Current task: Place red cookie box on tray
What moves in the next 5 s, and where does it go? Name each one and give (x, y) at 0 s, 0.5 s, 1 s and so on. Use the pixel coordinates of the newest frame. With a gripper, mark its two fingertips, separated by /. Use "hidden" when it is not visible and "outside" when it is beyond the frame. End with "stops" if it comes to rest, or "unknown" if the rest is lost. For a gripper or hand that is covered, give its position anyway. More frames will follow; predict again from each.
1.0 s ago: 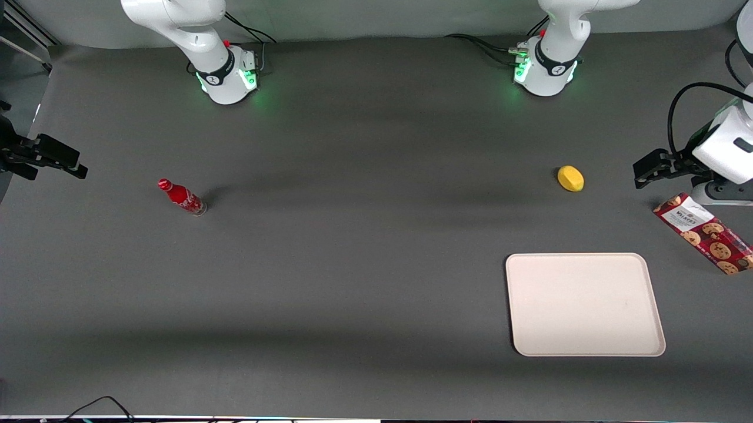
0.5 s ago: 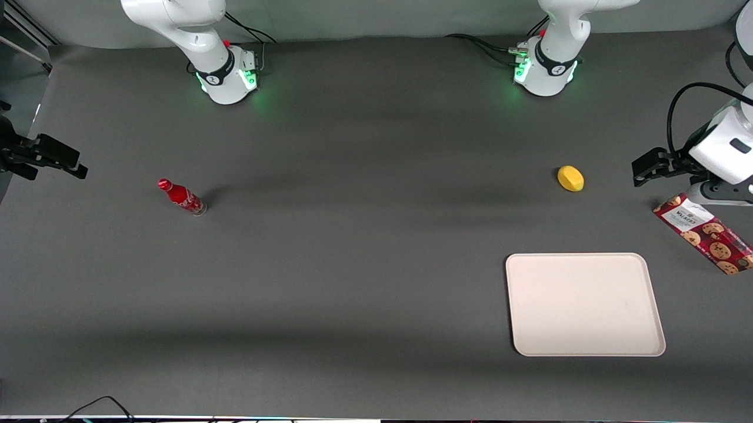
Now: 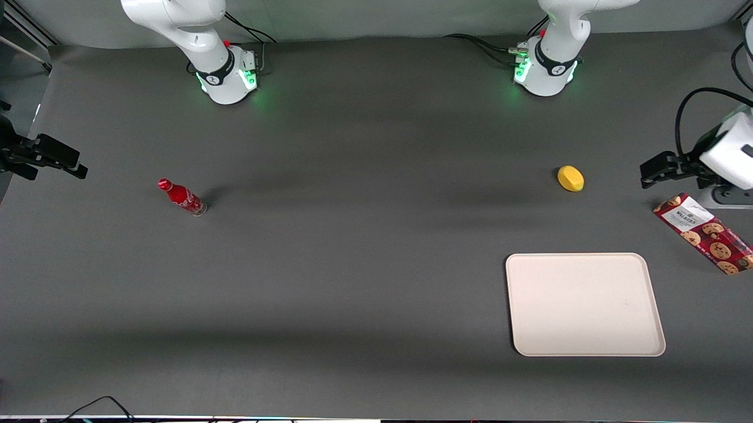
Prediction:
red cookie box: (705, 234) (705, 234) (705, 234) (705, 234) (705, 234) (705, 234) (709, 233) (718, 230) (727, 228) (728, 233) (681, 264)
gripper: (645, 185)/(696, 185) (716, 192)/outside (745, 208)/outside (721, 223)/outside (708, 227)/(738, 216) (694, 234)/(722, 224) (693, 235)/(708, 230) (699, 234)/(703, 233) (715, 228)/(719, 228) (716, 233)/(721, 233) (671, 264)/(675, 264)

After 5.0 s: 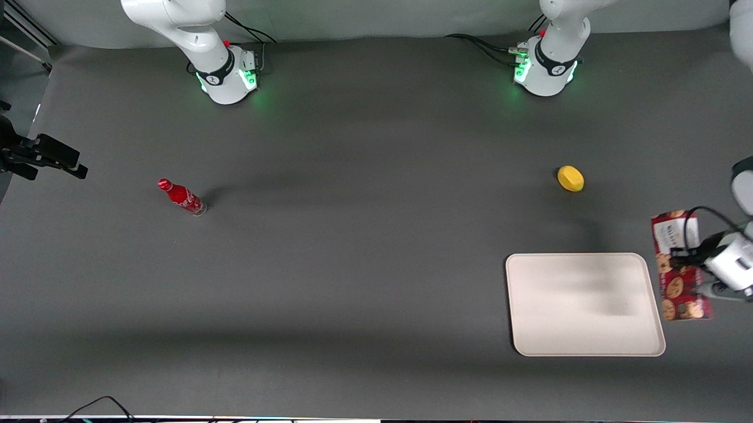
red cookie box: (681, 264) (649, 291) (643, 299) stops
gripper: (671, 264)/(675, 264) (640, 290)/(644, 290) (635, 299)/(639, 299) (636, 297)/(639, 297) (630, 297)/(651, 298) (635, 284)/(671, 287) (658, 229)/(704, 233) (655, 180)/(704, 183) (622, 165)/(671, 165) (631, 180)/(680, 179) (632, 186)/(682, 185)

